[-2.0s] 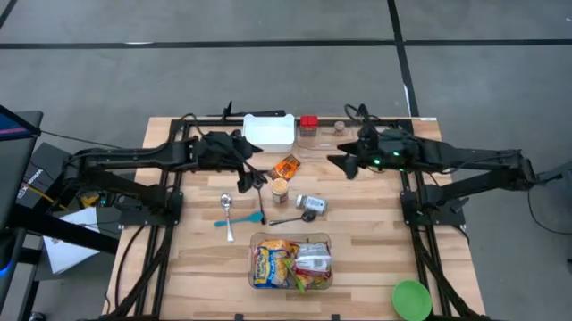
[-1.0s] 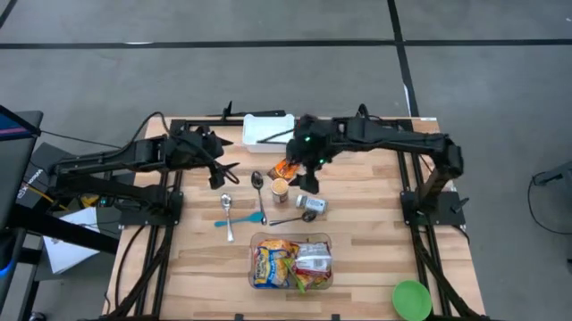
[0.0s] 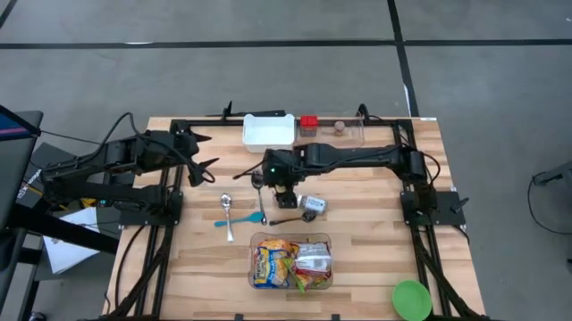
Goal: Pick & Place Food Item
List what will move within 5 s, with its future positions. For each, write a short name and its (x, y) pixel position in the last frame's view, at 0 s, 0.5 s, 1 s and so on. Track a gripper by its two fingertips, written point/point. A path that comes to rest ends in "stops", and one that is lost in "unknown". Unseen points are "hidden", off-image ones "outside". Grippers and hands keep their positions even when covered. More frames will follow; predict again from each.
spice jar with tan lid: (280, 190) (280, 190) (280, 190) (280, 190) (280, 190) (280, 190) (280, 190) (280, 190) (280, 190) (280, 190) (288, 170)
robot's right gripper: (276, 195)/(275, 176) (277, 195)/(277, 176) (276, 195)/(276, 172) (280, 197)/(280, 174) (278, 199)/(277, 176) (276, 196)/(277, 174) (278, 201)/(279, 180) (277, 201)/(278, 180) (277, 199)/(278, 180) (278, 197)/(279, 182) (286, 178)/(291, 164)

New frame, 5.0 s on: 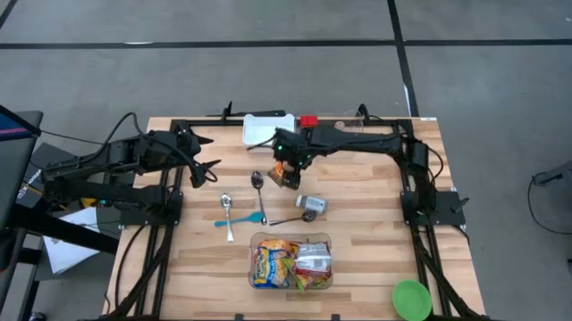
spice jar with tan lid: (288, 170) (308, 140) (326, 124) stops
robot's right gripper: (286, 178)/(291, 164) (304, 147)/(313, 135) (318, 122)/(331, 114) (320, 123)/(333, 116) (320, 125)/(333, 118) (320, 120)/(333, 114) (321, 120)/(334, 114) (320, 124)/(332, 117) (318, 123)/(331, 116) (318, 122)/(331, 115) (320, 118)/(333, 112)

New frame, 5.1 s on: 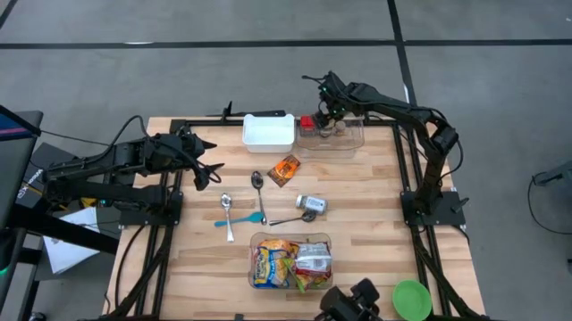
robot's right gripper: (320, 120)/(333, 112) (324, 125)/(337, 117) (329, 138)/(332, 135) (316, 182)/(319, 175) (309, 203)/(312, 185) (297, 202)/(297, 184) (297, 206)/(300, 190) (298, 207)/(301, 190) stops

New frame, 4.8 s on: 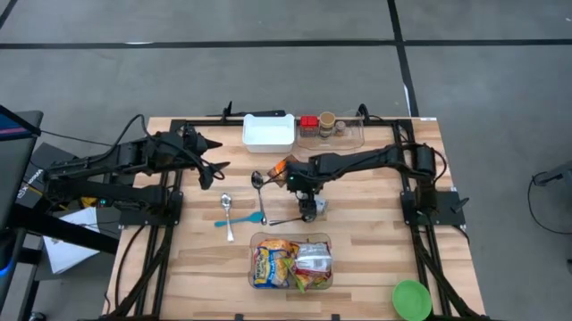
shaker bottle with white lid: (311, 203) (311, 203) (313, 203) (314, 202) (305, 198) (293, 194) (280, 195) (266, 195) (281, 185) (286, 189) (287, 190)
robot's left gripper: (223, 145)/(230, 162) (223, 145)/(230, 163) (223, 146)/(230, 163) (223, 146)/(230, 163) (223, 146)/(230, 163) (223, 146)/(230, 163) (223, 146)/(230, 163) (224, 146)/(231, 162) (229, 148)/(236, 163) (227, 140)/(237, 155) (224, 138)/(235, 151)
robot's right gripper: (301, 206)/(303, 190) (301, 208)/(303, 192) (307, 207)/(309, 191) (305, 207)/(307, 192) (302, 204)/(304, 195) (279, 203)/(282, 194) (257, 200)/(260, 190) (257, 198)/(259, 188) (276, 188)/(280, 178) (282, 191)/(286, 181) (280, 189)/(285, 179)

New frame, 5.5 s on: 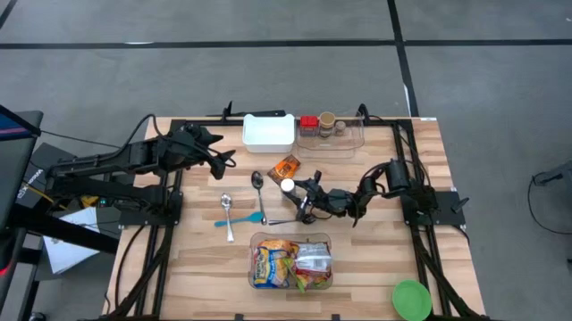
robot's left gripper: (224, 137)/(235, 150) (223, 136)/(235, 149) (223, 136)/(235, 149) (226, 140)/(236, 154) (229, 135)/(239, 151) (221, 127)/(230, 144) stops
robot's right gripper: (284, 191)/(289, 182) (283, 194)/(289, 181) (283, 190)/(290, 176) (292, 189)/(296, 174) (299, 192)/(301, 177) (289, 197)/(290, 182) (283, 191)/(285, 176) (283, 196)/(284, 182) (282, 195)/(283, 181) (282, 192)/(283, 181) (283, 188)/(284, 178)

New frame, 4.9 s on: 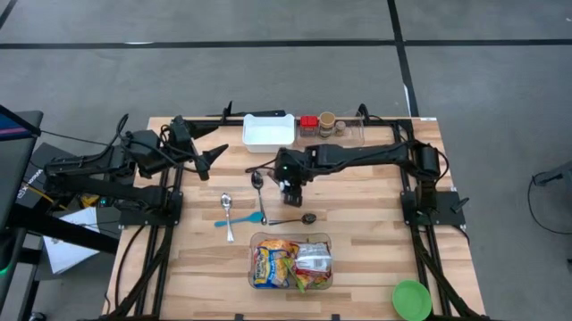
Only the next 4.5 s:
shaker bottle with white lid: (287, 188) (291, 165) (300, 144) (321, 129) (335, 125) (342, 128) (350, 130) stops
robot's right gripper: (283, 191)/(285, 180) (285, 171)/(288, 161) (295, 134)/(302, 127) (315, 128)/(323, 121) (341, 113)/(351, 108) (344, 122)/(354, 120) stops

